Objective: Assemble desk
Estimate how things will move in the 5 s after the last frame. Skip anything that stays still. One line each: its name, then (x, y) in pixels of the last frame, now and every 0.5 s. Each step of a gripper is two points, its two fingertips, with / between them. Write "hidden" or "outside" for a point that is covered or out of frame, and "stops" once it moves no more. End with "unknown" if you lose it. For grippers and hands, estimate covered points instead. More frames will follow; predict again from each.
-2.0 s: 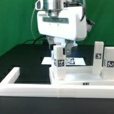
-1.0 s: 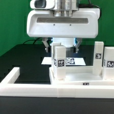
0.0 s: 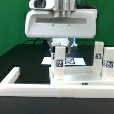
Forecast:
gripper: (55, 52)/(65, 52) (54, 52)/(63, 53) (55, 52)/(61, 54) (55, 51)/(63, 54) (50, 51)/(67, 54) (48, 52)/(69, 53) (48, 53)/(69, 53) (53, 53)/(63, 53) (53, 53)/(63, 54) (54, 53)/(60, 55) (53, 53)/(62, 56)

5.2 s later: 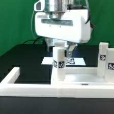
gripper: (53, 52)/(66, 56) (49, 53)/(69, 55) (51, 54)/(73, 54) (51, 54)/(69, 54) (56, 54)/(65, 54) (54, 53)/(63, 54) (56, 53)/(62, 55) (55, 53)/(64, 56) (49, 52)/(69, 55) (50, 54)/(71, 54) (51, 54)/(68, 53)

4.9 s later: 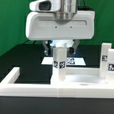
white desk leg with tags: (59, 64) (59, 64) (59, 64) (59, 64) (59, 64) (59, 64) (59, 64) (59, 64) (58, 64) (58, 64) (57, 64)
white desk top with attached legs: (85, 78) (85, 78) (85, 78) (85, 78) (85, 78) (85, 78) (85, 78) (85, 78) (84, 78) (83, 78) (83, 77)
gripper: (50, 54)/(70, 53) (55, 54)/(64, 53) (54, 54)/(64, 54) (56, 53)/(63, 55) (56, 53)/(63, 55) (52, 52)/(71, 55) (49, 53)/(70, 54) (48, 55)/(69, 54) (52, 55)/(64, 54) (53, 54)/(62, 55) (52, 53)/(61, 55)

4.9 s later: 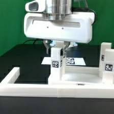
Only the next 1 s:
gripper: (52, 54)/(61, 55) (51, 50)/(63, 52) (52, 38)/(72, 39)

